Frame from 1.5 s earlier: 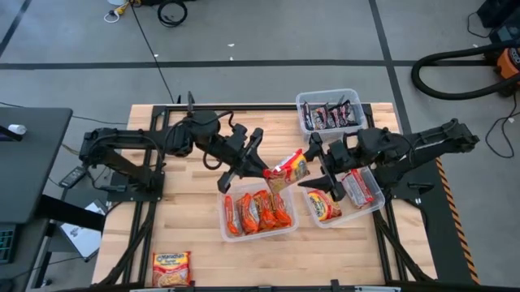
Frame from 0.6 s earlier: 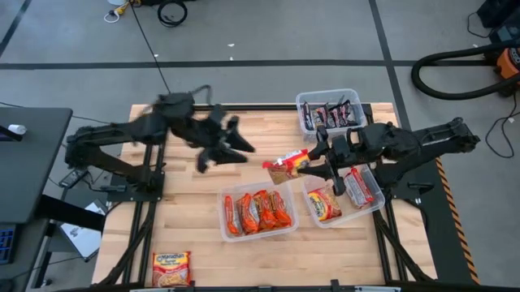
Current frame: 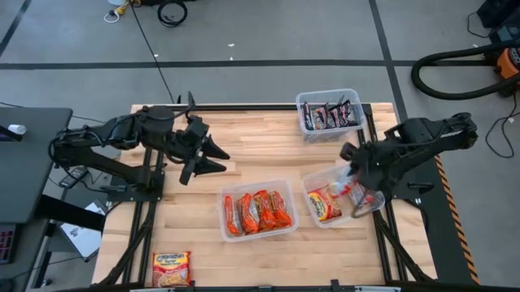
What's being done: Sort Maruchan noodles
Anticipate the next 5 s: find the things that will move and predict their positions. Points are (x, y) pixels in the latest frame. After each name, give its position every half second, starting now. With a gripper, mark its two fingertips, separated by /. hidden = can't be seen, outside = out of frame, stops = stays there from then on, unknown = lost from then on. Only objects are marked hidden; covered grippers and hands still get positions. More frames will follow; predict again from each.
red and yellow Maruchan ramen packet: (344, 186) (344, 194) (344, 203) (345, 208) (346, 210) stops
red and yellow Maruchan ramen packet: (324, 204) (327, 206) (329, 208) (330, 209) (330, 211) (327, 211) stops
clear plastic bin of red ramen packets: (342, 195) (345, 198) (348, 200) (350, 203) (351, 204) (347, 204) stops
robot's left gripper: (230, 158)/(227, 169) (232, 152)/(231, 163) (234, 150)/(233, 161) (235, 148)/(235, 159) (234, 149)/(234, 160) (233, 150)/(234, 160) (232, 151)/(233, 161) (232, 152)/(233, 162) (232, 152)/(233, 162) (232, 150)/(233, 160) (233, 147)/(234, 158)
robot's right gripper: (354, 181)/(347, 176) (355, 184)/(349, 184) (363, 204)/(356, 205) (361, 208)/(352, 204) (343, 216)/(331, 211) (333, 216)/(324, 212) (330, 216)/(326, 207) (326, 215)/(322, 206) (329, 218)/(323, 214) (331, 217)/(328, 215) (330, 212)/(330, 212)

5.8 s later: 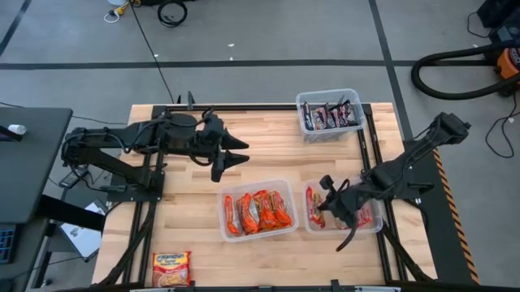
red and yellow Maruchan ramen packet: (171, 269) (171, 269) (171, 269) (171, 269) (171, 269) (171, 270) (171, 271) (169, 272) (171, 242) (237, 172) (255, 162)
robot's left gripper: (249, 146)/(250, 157) (249, 146)/(250, 157) (246, 149)/(248, 160) (220, 178)/(223, 186) (175, 238)/(180, 247) (159, 254)/(161, 267) (166, 251)/(167, 265) (165, 262)/(165, 264) (161, 233)/(162, 234) (222, 162)/(222, 163) (273, 153)/(273, 154)
robot's right gripper: (319, 209)/(318, 208) (313, 215)/(312, 214) (315, 215)/(310, 208) (321, 205)/(315, 195) (324, 172)/(324, 156) (328, 169)/(329, 148) (327, 166)/(328, 146) (327, 160)/(329, 140) (316, 163)/(318, 144) (302, 164)/(302, 144) (284, 166)/(286, 148)

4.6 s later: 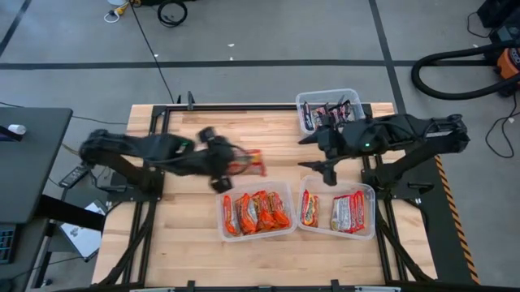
red and yellow Maruchan ramen packet: (246, 163) (256, 161) (266, 160) (281, 160) (310, 171) (345, 195) (336, 208) (332, 213) stops
robot's left gripper: (232, 158)/(233, 159) (274, 152)/(274, 153) (274, 155)/(274, 157) (271, 154)/(271, 161) (238, 143)/(241, 158) (251, 154)/(255, 167) (248, 153)/(253, 165) (246, 148)/(253, 160) (242, 150)/(249, 162) (229, 149)/(235, 160) (250, 191)/(252, 204)
robot's right gripper: (299, 164)/(299, 144) (283, 165)/(285, 148) (277, 160)/(279, 147) (276, 159)/(277, 152) (310, 174)/(306, 166) (345, 204)/(337, 200) (338, 216)/(331, 214) (337, 219)/(329, 218) (347, 217)/(333, 212) (337, 232)/(329, 217) (338, 235)/(335, 217)

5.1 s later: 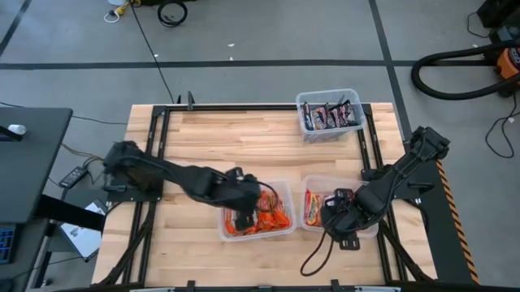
red and yellow Maruchan ramen packet: (344, 211) (346, 208) (341, 187) stops
red and yellow Maruchan ramen packet: (332, 210) (334, 208) (330, 190) stops
red and yellow Maruchan ramen packet: (314, 208) (314, 208) (313, 193) stops
clear plastic bin of red ramen packets: (340, 206) (341, 204) (337, 185) stops
clear plastic bin of orange ramen packets: (256, 211) (256, 211) (256, 211) (255, 208) (255, 204) (253, 195) (252, 188) stops
robot's left gripper: (252, 194)/(255, 206) (249, 186)/(252, 198) (246, 165)/(248, 177) (242, 181)/(246, 193) (236, 164)/(240, 178) (239, 150)/(245, 164) (244, 157)/(245, 161) (196, 147)/(197, 149) (187, 156)/(186, 159) (182, 156)/(182, 159) (190, 162)/(189, 164)
robot's right gripper: (339, 233)/(338, 215) (350, 237)/(348, 220) (350, 211)/(350, 195) (343, 201)/(341, 184) (329, 190)/(325, 174) (315, 173)/(312, 157) (309, 149)/(308, 145) (324, 152)/(323, 148) (328, 154)/(327, 150) (358, 152)/(357, 147) (350, 155)/(349, 152)

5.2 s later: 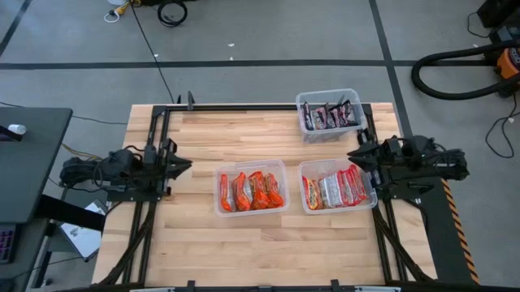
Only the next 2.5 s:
robot's left gripper: (194, 162)/(193, 165) (203, 174)/(203, 177) stops
robot's right gripper: (347, 157)/(346, 153) (332, 162)/(331, 158) stops

